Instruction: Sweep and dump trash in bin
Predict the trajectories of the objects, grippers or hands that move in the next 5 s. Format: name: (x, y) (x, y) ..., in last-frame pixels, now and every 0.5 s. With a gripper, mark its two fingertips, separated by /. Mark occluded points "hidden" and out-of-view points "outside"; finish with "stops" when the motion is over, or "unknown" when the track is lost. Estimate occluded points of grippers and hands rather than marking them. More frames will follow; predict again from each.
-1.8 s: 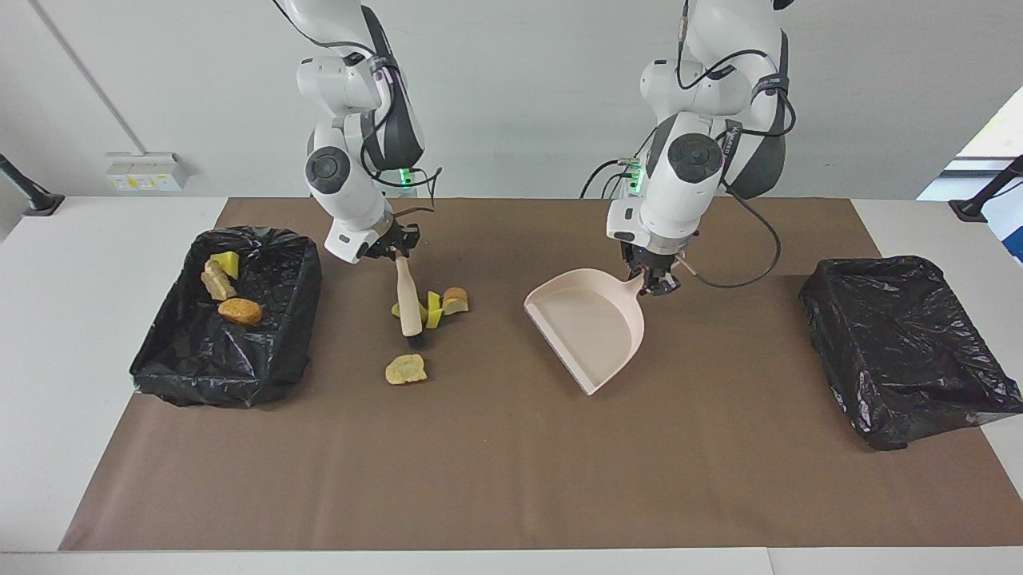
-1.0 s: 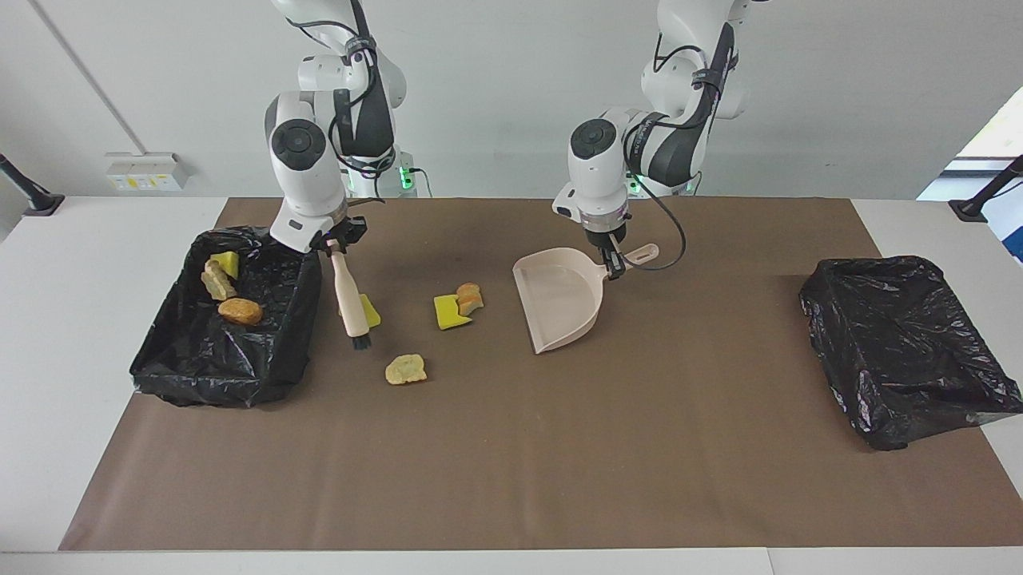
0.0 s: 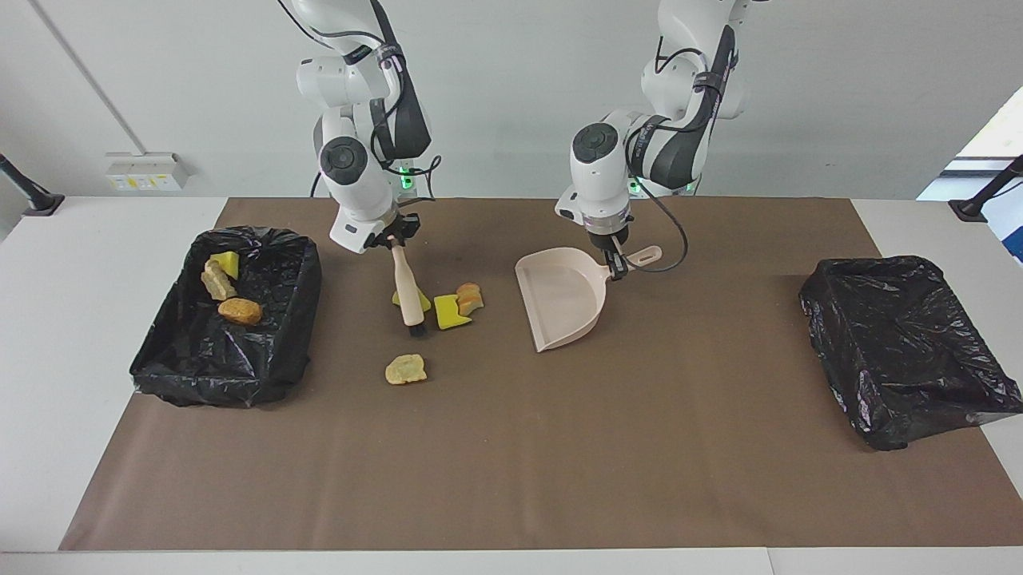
wooden-handled brush: (408, 287) (424, 286) (489, 272) (394, 311) (355, 353) (426, 324) (485, 296) (511, 286) (483, 310) (520, 300) (518, 271)
yellow sponge piece: (412, 299) (429, 297) (517, 285) (504, 292) (504, 292) (504, 292) (505, 292) (534, 283) (547, 284) (554, 287) (557, 286)
yellow sponge piece: (451, 311) (463, 311) (535, 312) (534, 316) (534, 316) (534, 316) (539, 315) (567, 313) (575, 315) (589, 314) (599, 308)
golden bread piece: (468, 297) (479, 294) (547, 278) (552, 278) (553, 280) (553, 280) (553, 280) (564, 276) (577, 279) (584, 283) (586, 284)
golden bread piece: (406, 369) (406, 369) (406, 369) (406, 369) (406, 369) (462, 348) (516, 336) (537, 339) (537, 342) (557, 335) (575, 325)
robot's right gripper: (404, 248)/(414, 245) (481, 228)/(490, 224) (479, 223)/(488, 220) (376, 264)/(388, 262) (331, 306)/(343, 303) (401, 281)/(412, 277) (481, 247)/(491, 243) (507, 227)/(516, 223) (455, 269)/(466, 265) (502, 251)/(512, 247) (506, 229)/(517, 225)

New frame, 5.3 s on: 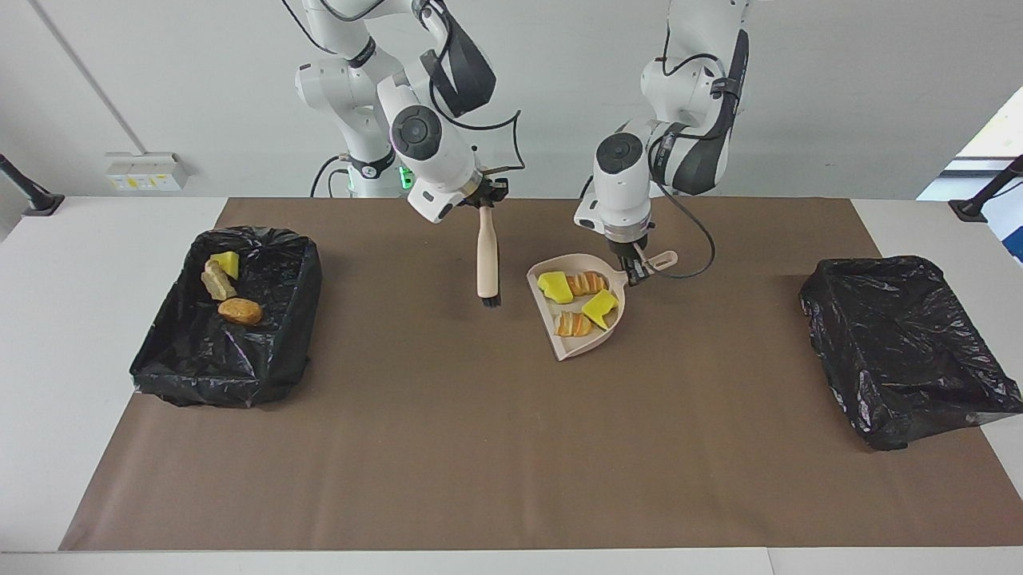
wooden-handled brush: (488, 254) (485, 237) (491, 238) (501, 235) stops
beige dustpan: (583, 300) (659, 300) (794, 291) (909, 294) (959, 309) (987, 314) (993, 301) (966, 312) (838, 328) (676, 350) (582, 356)
yellow sponge piece: (555, 286) (623, 283) (750, 270) (861, 273) (904, 289) (911, 306) (895, 315) stops
yellow sponge piece: (599, 308) (675, 312) (816, 303) (938, 304) (985, 315) (984, 326) (928, 333) hidden (927, 334) stops
golden bread piece: (587, 283) (661, 284) (795, 272) (908, 273) (949, 286) (956, 304) (938, 327) hidden (938, 334) stops
golden bread piece: (574, 324) (642, 326) (780, 316) (904, 319) (949, 333) (948, 347) (901, 356) stops
robot's left gripper: (627, 273)/(633, 284) (706, 279)/(712, 291) (858, 265)/(868, 279) (986, 250)/(1003, 264) outside outside outside outside (890, 290)/(901, 305) (722, 298)/(735, 309) (599, 297)/(614, 302)
robot's right gripper: (480, 205)/(492, 204) (478, 188)/(489, 188) (492, 193)/(503, 193) (500, 199)/(509, 199) (498, 202)/(509, 202) (486, 214)/(524, 212) (454, 237)/(497, 237) (449, 242)/(493, 242) (410, 251)/(458, 251) (302, 224)/(357, 225) (234, 182)/(288, 186)

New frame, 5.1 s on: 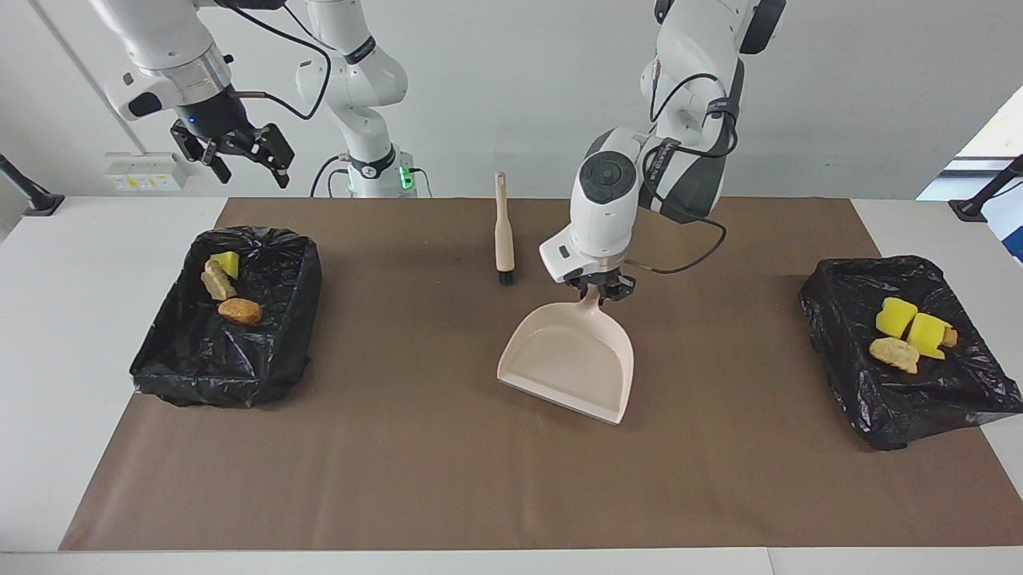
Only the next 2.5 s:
beige dustpan: (569, 356) (534, 361) (507, 380) stops
robot's left gripper: (587, 296)/(603, 302) (517, 318)/(533, 320) (503, 334)/(519, 335) (502, 330)/(543, 332) (628, 283)/(680, 288) (713, 192)/(772, 199)

